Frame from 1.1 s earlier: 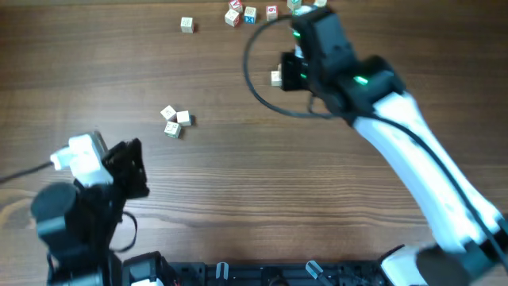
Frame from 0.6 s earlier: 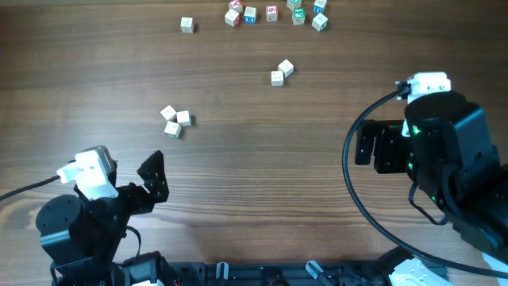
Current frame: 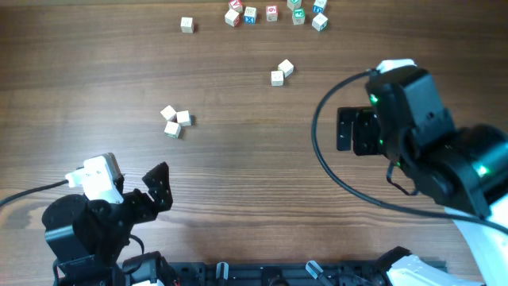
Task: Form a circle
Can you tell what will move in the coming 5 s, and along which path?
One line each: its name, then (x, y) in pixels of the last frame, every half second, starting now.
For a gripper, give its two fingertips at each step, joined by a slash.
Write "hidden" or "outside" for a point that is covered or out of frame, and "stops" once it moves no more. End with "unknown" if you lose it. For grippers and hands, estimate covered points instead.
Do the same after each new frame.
robot's left gripper: (124, 174)/(165, 165) (125, 177)/(166, 168) (125, 177)/(166, 168) (125, 177)/(166, 168) (126, 177)/(166, 168) (126, 177)/(166, 168) (126, 177)/(166, 168) (126, 177)/(166, 168) (125, 178)/(166, 168) (127, 158)/(173, 163) (139, 152)/(179, 151)
robot's right gripper: (344, 118)/(399, 113) (332, 119)/(384, 113) (395, 139)/(456, 142) (419, 162)/(480, 168) (437, 170)/(494, 174) (389, 142)/(442, 136) (373, 142)/(417, 141) stops

